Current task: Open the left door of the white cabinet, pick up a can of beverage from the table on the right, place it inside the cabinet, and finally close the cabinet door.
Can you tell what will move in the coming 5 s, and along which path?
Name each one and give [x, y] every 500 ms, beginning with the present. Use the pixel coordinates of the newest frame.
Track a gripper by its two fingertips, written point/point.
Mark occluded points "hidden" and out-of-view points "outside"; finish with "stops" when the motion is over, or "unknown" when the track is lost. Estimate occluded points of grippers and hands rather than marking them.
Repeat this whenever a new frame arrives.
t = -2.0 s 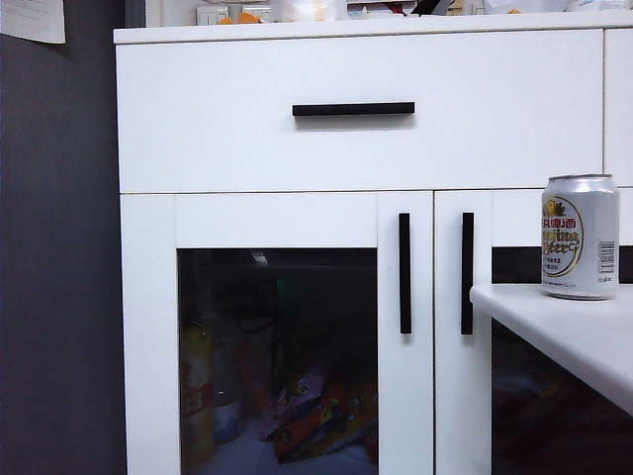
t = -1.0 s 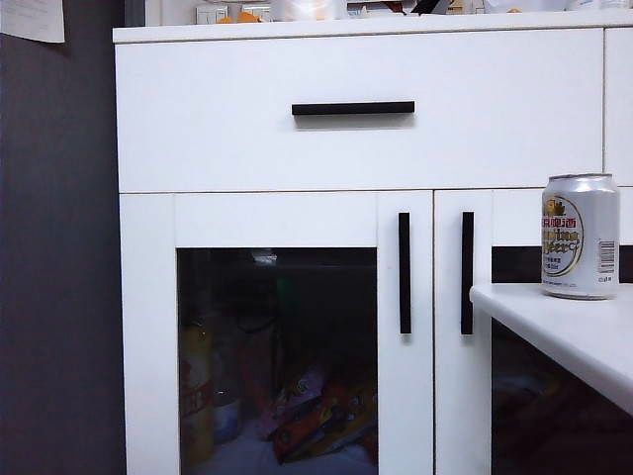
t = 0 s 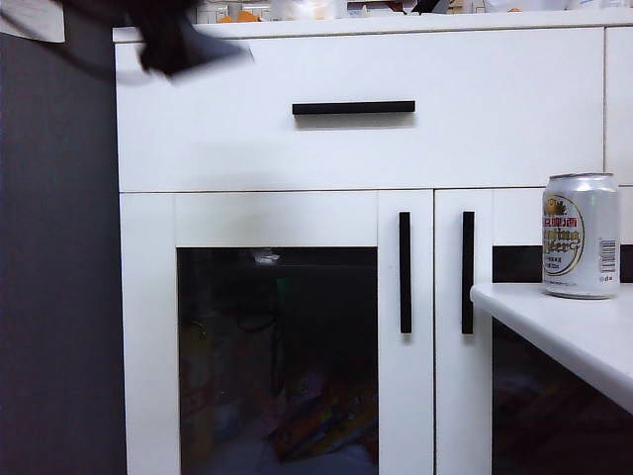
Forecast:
robot's left gripper: [253, 56]/outside [312, 142]/[367, 108] [367, 184]/[429, 161] [376, 207]/[441, 189] [384, 234]/[448, 212] [376, 244]/[440, 231] [370, 254]/[434, 243] [380, 251]/[428, 241] [411, 245]/[416, 244] stops
robot's right gripper: outside outside [544, 15]/[613, 37] [508, 27]/[568, 56] [510, 42]/[571, 71] [511, 50]/[570, 79] [511, 53]/[571, 80] [514, 61]/[574, 87] [519, 67]/[579, 89] [519, 67]/[579, 89] [518, 63]/[578, 84]

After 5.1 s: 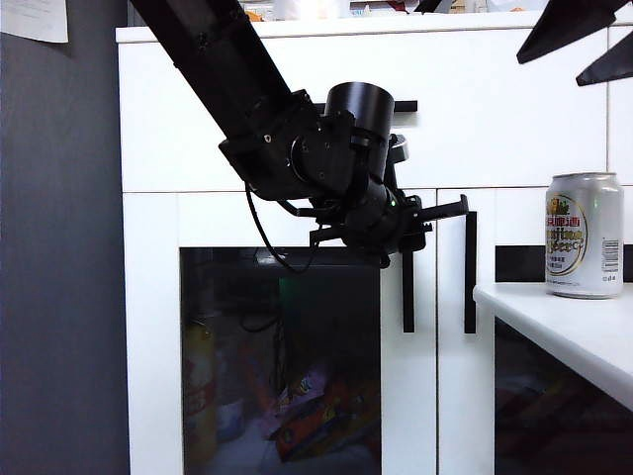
white cabinet door with glass panel: [279, 333] [279, 333] [279, 333] [284, 333] [290, 332] [293, 332] [291, 333] [283, 333] stops
robot's left gripper: [415, 246]/[420, 245] [415, 246]/[420, 245] [417, 243]/[422, 242] [423, 239]/[427, 238] [438, 240]/[443, 239] [436, 240]/[442, 239] [455, 223]/[456, 222] [482, 177]/[484, 176] [487, 193]/[489, 192] [487, 210]/[489, 209] [482, 209]/[484, 209]
robot's right gripper: [517, 62]/[577, 83] [515, 53]/[574, 73] [515, 51]/[574, 71] [515, 51]/[574, 70] [522, 43]/[584, 60] [540, 30]/[604, 44] [541, 28]/[605, 43] [541, 29]/[606, 44] [551, 13]/[618, 26] [561, 1]/[630, 12] [562, 3]/[631, 14]

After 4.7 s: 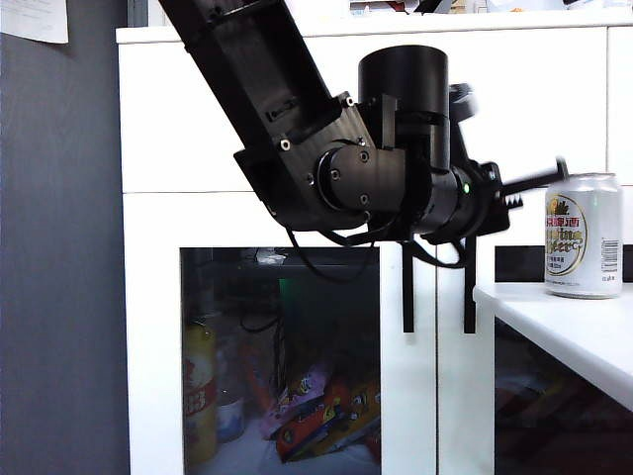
robot's left gripper: [487, 210]/[490, 210] [456, 192]/[458, 192] [390, 218]/[427, 215] [383, 224]/[451, 213] [390, 231]/[459, 220] [376, 232]/[443, 223] [373, 254]/[440, 244] [368, 255]/[433, 242] [382, 257]/[447, 242] [381, 254]/[426, 245] [409, 250]/[413, 249]
robot's right gripper: [562, 2]/[631, 13] [563, 3]/[631, 14] [566, 6]/outside [568, 10]/outside [569, 11]/outside [570, 13]/outside [571, 17]/outside stops

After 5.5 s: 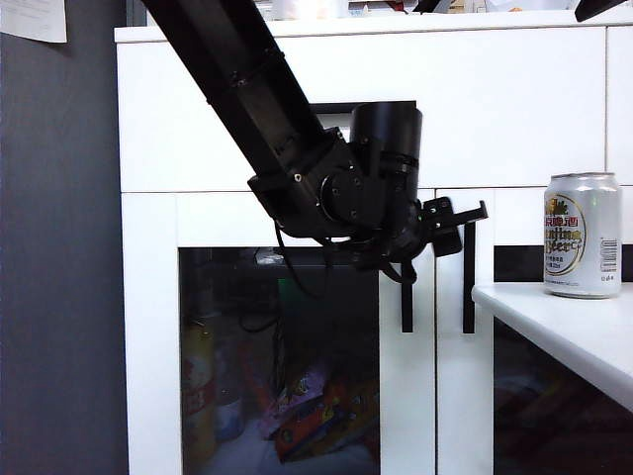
robot's left gripper: [398, 249]/[437, 240] [388, 255]/[423, 248] [399, 252]/[434, 249] [387, 250]/[422, 249] [398, 248]/[405, 248] [402, 246]/[408, 246] [403, 246]/[408, 246] [405, 244]/[411, 244] [411, 242]/[417, 242] stops
robot's right gripper: [574, 19]/outside [575, 22]/outside [575, 21]/outside [575, 21]/outside [575, 23]/outside [575, 23]/outside [575, 9]/outside stops

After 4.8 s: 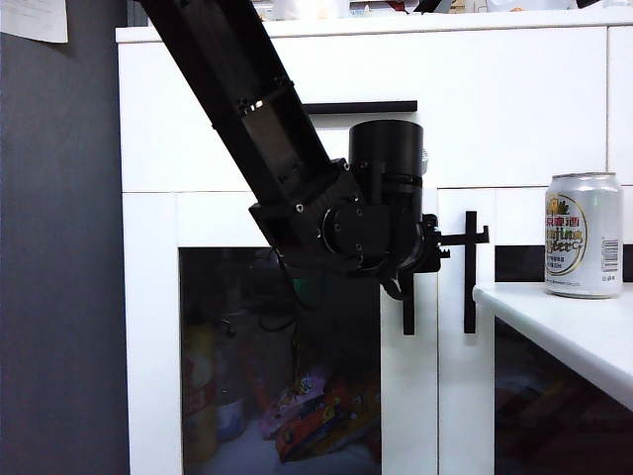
robot's left gripper: [411, 244]/[416, 243] [414, 248]/[419, 248] [417, 251]/[423, 251] [417, 256]/[423, 255] [417, 255]/[423, 255] [423, 255]/[430, 255] [416, 265]/[423, 265] [398, 268]/[406, 268] [390, 261]/[398, 261] [388, 258]/[395, 259] [384, 254]/[392, 255]
robot's right gripper: [575, 6]/outside [575, 5]/outside [575, 5]/outside [575, 6]/outside [575, 6]/outside [575, 5]/outside [576, 1]/outside [573, 2]/outside [554, 7]/[622, 17] [560, 49]/[630, 49] [566, 74]/outside

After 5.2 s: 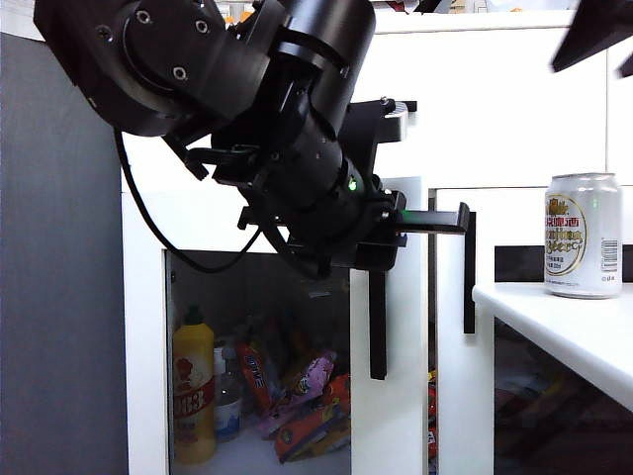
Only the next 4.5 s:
robot's left gripper: [384, 254]/[392, 254] [384, 254]/[392, 254] [384, 254]/[391, 255] [384, 254]/[391, 254] [384, 253]/[391, 254] [384, 253]/[391, 254] [384, 253]/[392, 254] [383, 253]/[391, 253] [384, 253]/[392, 254] [371, 257]/[379, 258]
robot's right gripper: [551, 71]/[618, 74] [540, 75]/[604, 81] [522, 56]/[584, 65] [484, 94]/[486, 94] [451, 117]/[454, 118] [439, 168]/[442, 169] [421, 212]/[423, 214] [419, 210]/[421, 212] [415, 213]/[417, 215] [400, 219]/[402, 220]

